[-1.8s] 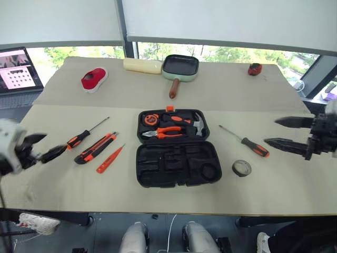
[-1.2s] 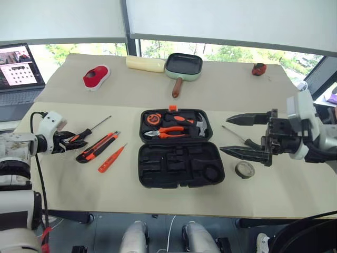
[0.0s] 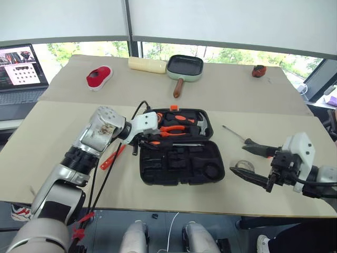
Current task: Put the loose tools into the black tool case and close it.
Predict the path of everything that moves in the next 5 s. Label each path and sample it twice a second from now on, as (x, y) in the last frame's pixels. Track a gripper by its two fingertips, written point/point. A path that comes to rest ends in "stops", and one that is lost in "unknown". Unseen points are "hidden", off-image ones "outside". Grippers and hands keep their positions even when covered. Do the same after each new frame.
black and orange screwdriver: (250, 143) (250, 143) (250, 143) (250, 143) (250, 143) (250, 143) (248, 140) (237, 128) (199, 145) (191, 151) (192, 152)
left gripper: (158, 142)/(160, 149) (159, 146)/(160, 154) (162, 145)/(163, 153) (165, 144)/(164, 149) (167, 143)/(166, 146) (171, 138)/(167, 160) (167, 138)/(165, 165) (156, 140)/(155, 165) (150, 143)/(149, 170) (150, 140)/(149, 167) (151, 139)/(150, 165)
right gripper: (242, 148)/(230, 168) (242, 146)/(229, 166) (242, 146)/(228, 165) (242, 146)/(228, 165) (252, 148)/(236, 165) (292, 147)/(271, 159) (271, 145)/(255, 154) (254, 135)/(246, 142) (215, 143)/(212, 152) (207, 146)/(205, 156) (197, 140)/(195, 155)

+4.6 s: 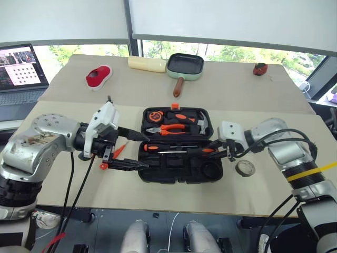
orange voltage tester pen: (111, 159) (111, 159) (111, 159) (111, 159) (111, 159) (111, 159) (111, 159) (111, 155) (161, 150) (161, 160) (163, 158)
left gripper: (150, 140)/(150, 166) (151, 139)/(150, 165) (151, 139)/(150, 165) (119, 147)/(126, 169) (71, 162)/(88, 178) (102, 142)/(115, 158) (109, 153)/(117, 164) (107, 152)/(112, 158) (157, 149)/(160, 154) (157, 155)/(157, 162) (159, 155)/(160, 161)
right gripper: (207, 146)/(205, 157) (195, 141)/(193, 154) (187, 149)/(187, 154) (191, 135)/(190, 141) (192, 135)/(187, 159) (190, 143)/(185, 170) (192, 142)/(183, 167) (199, 146)/(190, 170) (209, 152)/(200, 176) (210, 153)/(200, 176) (210, 151)/(200, 172)

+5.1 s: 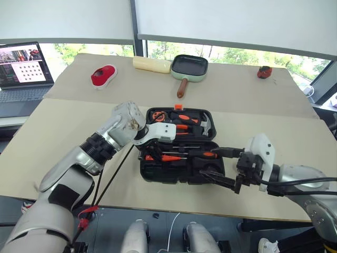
orange and black utility knife: hidden hidden hidden (101, 145) (101, 145) (101, 145) (101, 145) (101, 145) (121, 140) (168, 163) (168, 171)
left gripper: (160, 154)/(160, 161) (161, 151)/(159, 160) (166, 151)/(165, 155) (168, 151)/(167, 154) (165, 154)/(164, 157) (143, 150)/(145, 155) (120, 143)/(126, 153) (98, 137)/(107, 150) (120, 137)/(123, 148) (162, 162)/(164, 171) (159, 168)/(160, 175)
right gripper: (210, 151)/(200, 171) (209, 151)/(198, 172) (210, 151)/(199, 172) (209, 150)/(199, 171) (207, 150)/(197, 171) (203, 149)/(193, 170) (197, 149)/(189, 170) (192, 149)/(185, 171) (202, 151)/(193, 173) (203, 160)/(193, 182) (203, 160)/(194, 182)

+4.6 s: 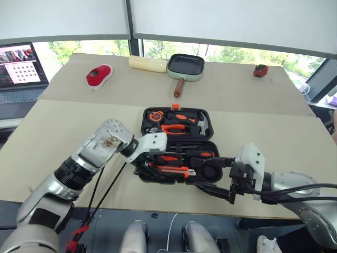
roll of electrical tape: hidden hidden hidden hidden hidden hidden hidden (244, 168) (237, 168) (224, 168) (215, 169)
left gripper: (162, 170)/(164, 178) (158, 168)/(159, 174) (154, 166)/(154, 171) (151, 169)/(150, 173) (165, 167)/(164, 170) (176, 167)/(174, 170) (176, 158)/(174, 168) (176, 141)/(172, 162) (176, 141)/(171, 166) (174, 145)/(166, 170) (172, 148)/(162, 173)
right gripper: (203, 161)/(193, 183) (203, 160)/(194, 182) (204, 159)/(194, 181) (204, 159)/(194, 180) (204, 159)/(194, 180) (205, 161)/(194, 181) (226, 167)/(213, 185) (261, 175)/(242, 188) (247, 171)/(233, 182) (226, 170)/(217, 178) (209, 169)/(205, 176)

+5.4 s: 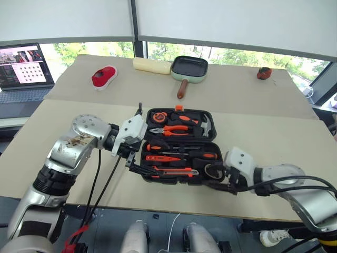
black tool case: (179, 149) (179, 149) (179, 149) (176, 163) (175, 165) (175, 165) (176, 163) (179, 154) (176, 156) (171, 169) (171, 176)
black and orange screwdriver: (167, 148) (167, 148) (167, 148) (162, 163) (161, 164) (161, 164) (163, 164) (165, 159) (163, 158) (159, 163) hidden
black and orange screwdriver: (193, 154) (193, 154) (193, 154) (190, 170) (188, 172) (188, 172) (190, 172) (192, 167) (189, 168) (184, 173) hidden
orange voltage tester pen: (163, 158) (163, 158) (163, 158) (156, 176) (155, 178) (155, 178) (157, 177) (159, 172) (156, 171) (151, 174) hidden
orange and black utility knife: (171, 172) (171, 172) (171, 172) (165, 191) (164, 194) (164, 194) (166, 194) (167, 188) (164, 187) (157, 191) hidden
roll of electrical tape: (213, 171) (213, 172) (213, 172) (211, 190) (210, 192) (210, 192) (211, 191) (212, 187) (207, 188) (201, 195) hidden
left gripper: (170, 148)/(161, 173) (137, 138)/(141, 154) (141, 152)/(140, 154) (132, 173)/(132, 177) (129, 164)/(130, 170) (153, 140)/(147, 142) (147, 137)/(144, 139) (144, 131)/(143, 133) (137, 134)/(138, 137) (125, 145)/(129, 150) (119, 158)/(126, 164)
right gripper: (207, 167)/(203, 183) (239, 147)/(231, 155) (220, 148)/(220, 151) (220, 171)/(220, 174) (229, 161)/(226, 167) (206, 137)/(209, 140) (205, 136)/(207, 138) (212, 131)/(213, 134) (218, 139)/(217, 144) (222, 159)/(216, 164) (222, 169)/(219, 180)

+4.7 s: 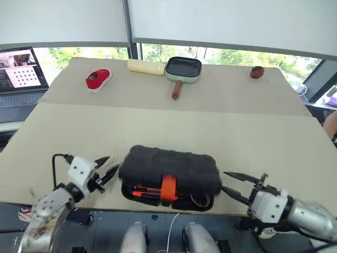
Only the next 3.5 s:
black tool case: (169, 178) (172, 175) (176, 172) (176, 170) (175, 170) (174, 170) (171, 169) (170, 170)
left gripper: (110, 157)/(120, 165) (125, 158)/(131, 164) (140, 160)/(142, 163) (158, 162)/(157, 165) (172, 163)/(171, 166) (172, 160)/(171, 162) (164, 154)/(163, 160) (123, 149)/(125, 166)
right gripper: (223, 172)/(220, 187) (221, 167)/(219, 176) (219, 161)/(218, 166) (215, 170)/(215, 173) (206, 187)/(206, 190) (198, 182)/(198, 185) (208, 172)/(206, 178) (243, 159)/(239, 178)

